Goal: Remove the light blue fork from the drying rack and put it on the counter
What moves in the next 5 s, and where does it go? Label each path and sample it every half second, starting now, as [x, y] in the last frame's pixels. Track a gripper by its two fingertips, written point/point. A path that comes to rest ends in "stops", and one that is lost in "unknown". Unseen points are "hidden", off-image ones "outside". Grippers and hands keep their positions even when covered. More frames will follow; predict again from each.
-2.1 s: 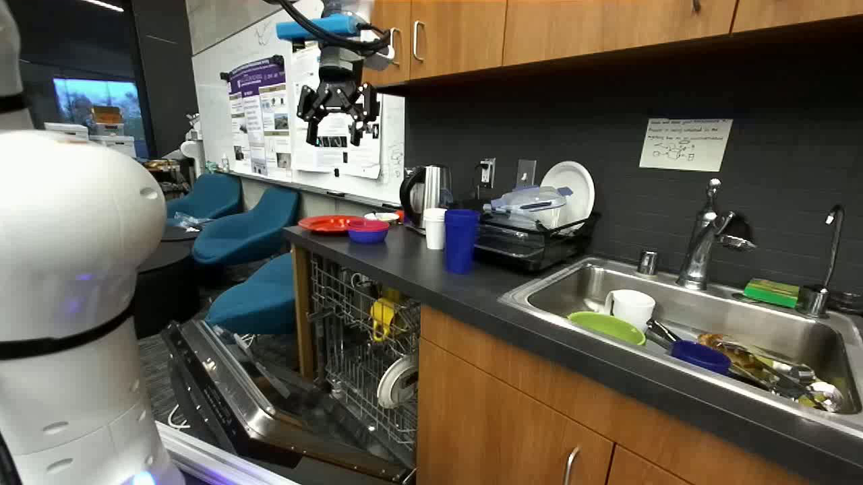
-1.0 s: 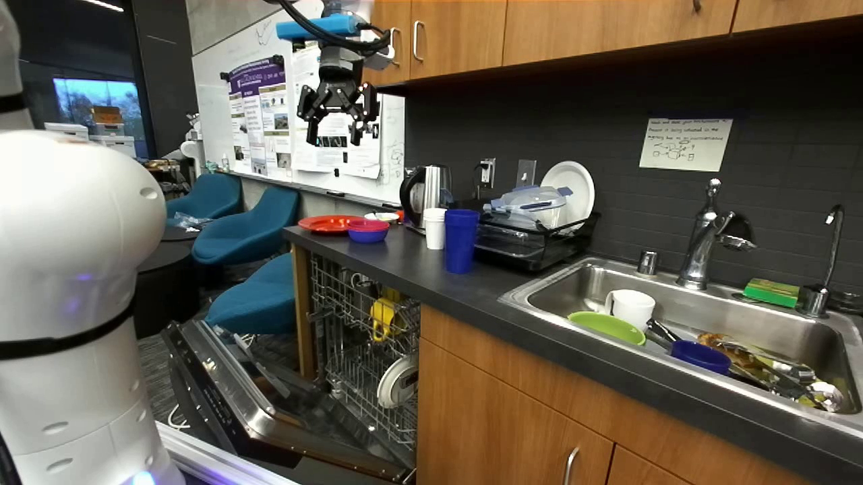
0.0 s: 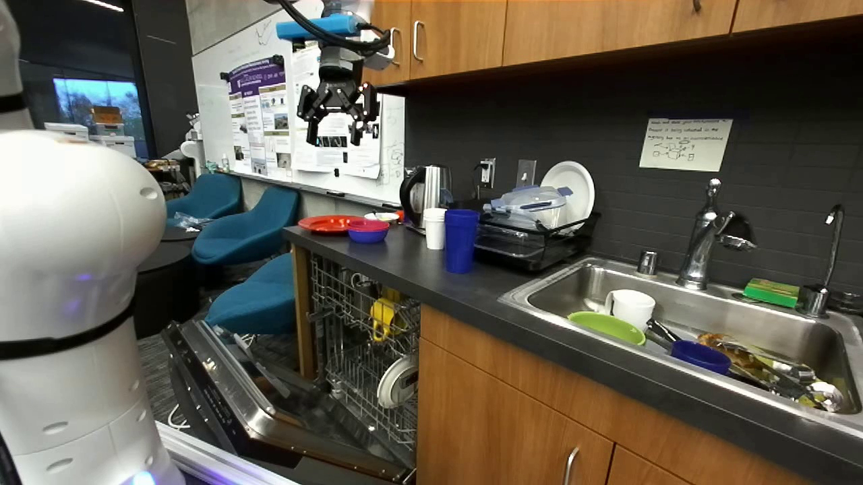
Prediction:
gripper: [354, 149]/[313, 147] [353, 149]/[313, 148] [351, 158]/[313, 157] [370, 168]/[335, 169] [403, 169]/[371, 178] [425, 176]/[392, 187] [434, 179]/[401, 189] [435, 182]/[404, 192] [440, 181]/[412, 193] [445, 185]/[418, 199] [449, 181]/[423, 196]

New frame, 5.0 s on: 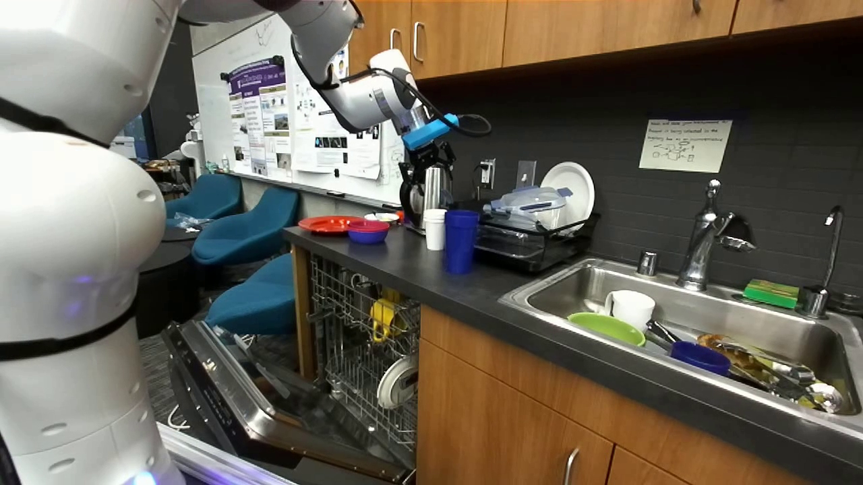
light blue fork: [448, 213] [448, 213] [448, 213] [448, 213] [448, 213] [448, 213] [448, 213] [446, 210] [448, 201] [442, 181] [418, 170]
gripper: [449, 181]/[423, 196] [460, 184]/[435, 199] [466, 182]/[441, 197] [465, 184]/[439, 198] [467, 188]/[440, 201] [456, 191]/[429, 201] [447, 196]/[433, 201] [445, 193]/[439, 196] [446, 184]/[443, 185] [441, 159]/[440, 160] [414, 143]/[413, 144]

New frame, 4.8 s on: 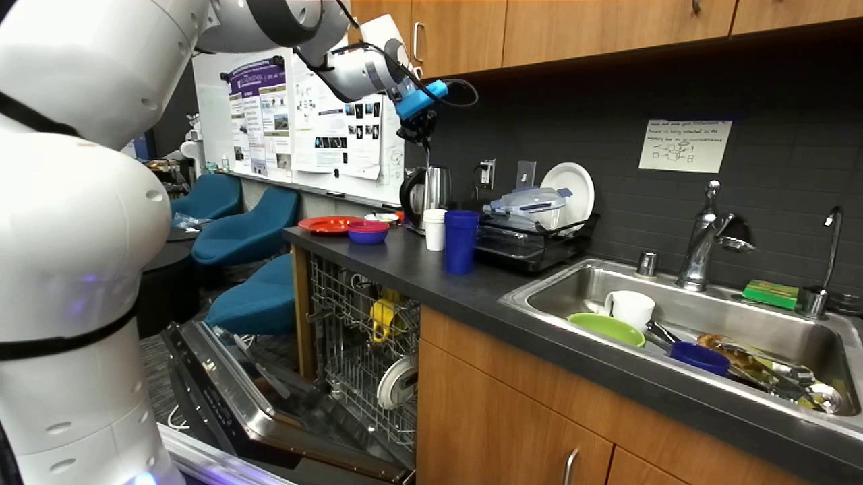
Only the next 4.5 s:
light blue fork: [429, 172] [402, 166] [390, 186] [383, 211] [372, 237] [375, 244] [390, 241] [401, 251] stops
gripper: [428, 150]/[427, 151] [399, 138]/[398, 139] [393, 161]/[391, 161] [391, 188]/[390, 188] [381, 215]/[379, 215] [379, 221]/[377, 222] [383, 216]/[382, 217] [390, 216]/[387, 219] [393, 212]/[380, 226] [378, 183]/[351, 197]

